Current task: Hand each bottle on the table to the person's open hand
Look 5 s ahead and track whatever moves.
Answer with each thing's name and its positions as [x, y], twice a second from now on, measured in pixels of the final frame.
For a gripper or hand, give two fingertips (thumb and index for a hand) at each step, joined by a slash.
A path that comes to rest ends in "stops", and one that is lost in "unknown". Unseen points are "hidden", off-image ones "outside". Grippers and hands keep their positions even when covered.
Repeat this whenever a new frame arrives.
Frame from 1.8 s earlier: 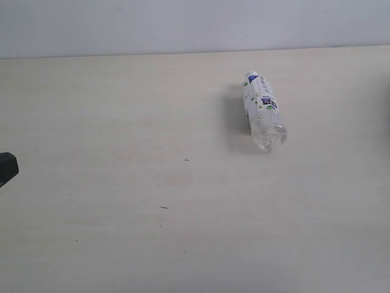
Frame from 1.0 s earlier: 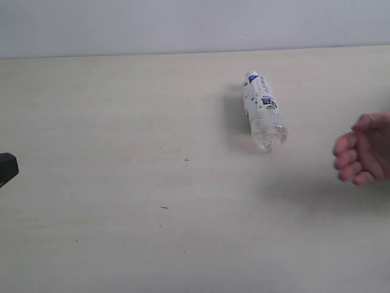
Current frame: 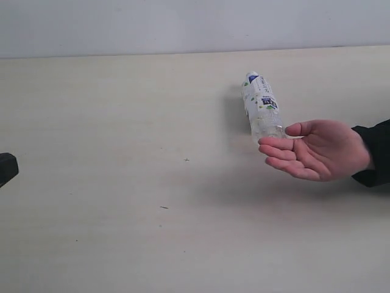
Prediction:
clear plastic bottle with white label: [263, 111] [263, 111] [263, 111] [263, 111] [263, 111] [261, 98] [259, 86] [271, 27] [314, 19] [347, 46] [352, 81]
right gripper: outside [324, 34]/[364, 16] [249, 83]/[283, 78] [246, 107]/[288, 100] [245, 117]/[286, 109] [242, 102]/[281, 96] [240, 88]/[275, 83] outside [303, 27]/[362, 17] [320, 56]/[375, 44] [331, 97]/[384, 84]
person's hand: [286, 131]/[260, 141] [286, 132]/[261, 144] [287, 133]/[261, 146] [285, 134]/[258, 146] [285, 136]/[259, 149] [286, 137]/[261, 151] [287, 139]/[262, 153] [286, 138]/[261, 152] [286, 133]/[261, 145] [288, 130]/[263, 141] [288, 130]/[265, 142]

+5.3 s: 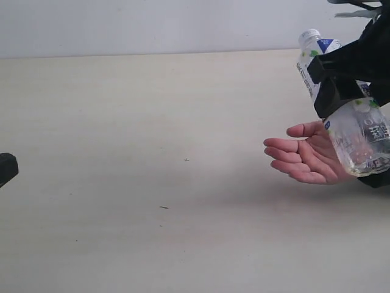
clear plastic bottle with white label: [345, 106] [335, 120] [325, 134] [330, 133] [347, 122] [363, 112] hidden hidden hidden hidden hidden
right gripper: [321, 117]/[379, 105] [310, 128]/[362, 117] [299, 139]/[346, 130] outside outside outside outside outside outside outside outside
person's hand: [288, 131]/[264, 142] [289, 128]/[266, 139] [291, 126]/[268, 136] [300, 119]/[282, 131] [316, 110]/[305, 125] [331, 101]/[328, 118] outside outside outside outside outside

